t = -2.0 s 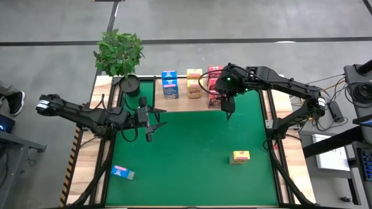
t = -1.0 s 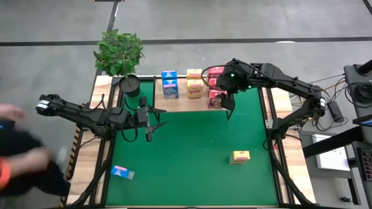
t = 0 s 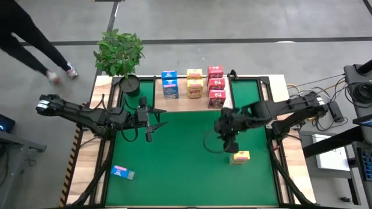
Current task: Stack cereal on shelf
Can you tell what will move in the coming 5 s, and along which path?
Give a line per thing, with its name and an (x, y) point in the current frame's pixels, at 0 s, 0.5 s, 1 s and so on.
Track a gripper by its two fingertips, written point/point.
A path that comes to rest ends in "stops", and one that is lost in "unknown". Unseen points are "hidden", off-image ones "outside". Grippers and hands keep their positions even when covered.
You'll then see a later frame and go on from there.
yellow cereal box: (239, 157) (239, 157) hidden hidden hidden hidden (214, 145) (195, 123) (185, 106) (188, 101) (190, 102)
robot's right gripper: (217, 137)/(216, 133) (227, 156)/(227, 147) (238, 165)/(239, 154) (242, 162)/(243, 151) (241, 161)/(242, 153) (239, 162)/(240, 155) (217, 150)/(217, 142) (199, 120)/(200, 112) (185, 110)/(185, 102) (187, 103)/(187, 96) (187, 104)/(187, 95)

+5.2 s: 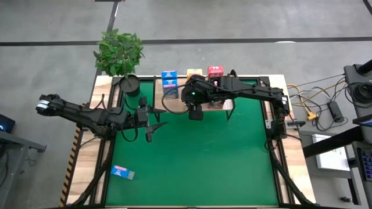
robot's left gripper: (166, 111)/(168, 120) (168, 112)/(169, 121) (175, 111)/(177, 120) (180, 106)/(181, 109) (182, 108)/(182, 108) (184, 110)/(184, 110) (186, 110)/(186, 110) (186, 108)/(186, 108) (186, 109)/(186, 109) (183, 106)/(183, 106) (183, 105)/(183, 105)
robot's right gripper: (187, 105)/(187, 95) (188, 103)/(189, 94) (198, 120)/(197, 116) (206, 121)/(206, 121) (207, 123)/(207, 123) (207, 124)/(207, 124) (210, 123)/(210, 123) stops

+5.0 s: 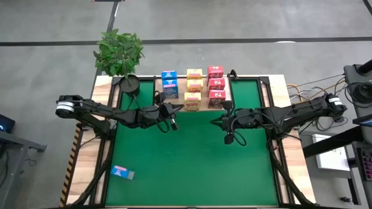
robot's left gripper: (183, 105)/(183, 105) (184, 103)/(184, 103) (185, 103)/(185, 103) (185, 104)/(185, 104) (186, 105)/(186, 105) (186, 104)/(186, 104) (187, 107)/(187, 107) (180, 111)/(180, 111) (180, 115)/(180, 115) (156, 143)/(156, 143) (138, 161)/(138, 161)

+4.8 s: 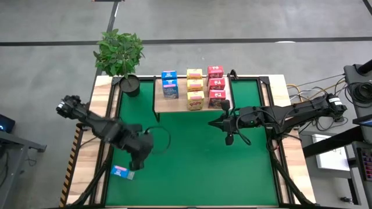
blue cereal box: (123, 172) (123, 172) hidden hidden hidden hidden hidden (146, 168) (167, 133) (171, 106) (171, 103)
robot's left gripper: (145, 151)/(145, 151) (125, 170)/(125, 171) (122, 166)/(122, 176) (122, 166)/(122, 178) (121, 168)/(121, 179) (121, 165)/(121, 176) (123, 172)/(123, 178) (143, 166)/(142, 171) (163, 130)/(162, 136) (167, 101)/(166, 106) (168, 97)/(168, 102)

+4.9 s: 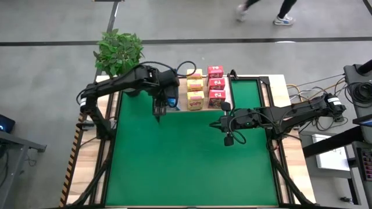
robot's left gripper: (168, 97)/(167, 102) (169, 96)/(169, 102) (171, 93)/(171, 100) (169, 95)/(169, 102) (169, 96)/(168, 103) (169, 96)/(168, 103) (170, 95)/(169, 104) (167, 93)/(166, 103) (159, 91)/(158, 101) (154, 97)/(154, 98) (159, 99)/(159, 99)

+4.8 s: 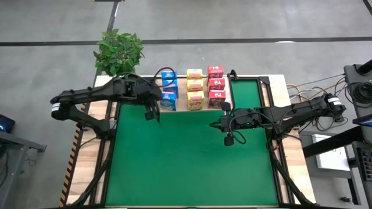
robot's left gripper: (157, 99)/(157, 99) (160, 101)/(160, 101) (161, 99)/(161, 99) (161, 99)/(161, 99) (161, 99)/(161, 99) (164, 108)/(164, 108) (165, 105)/(165, 105) stops

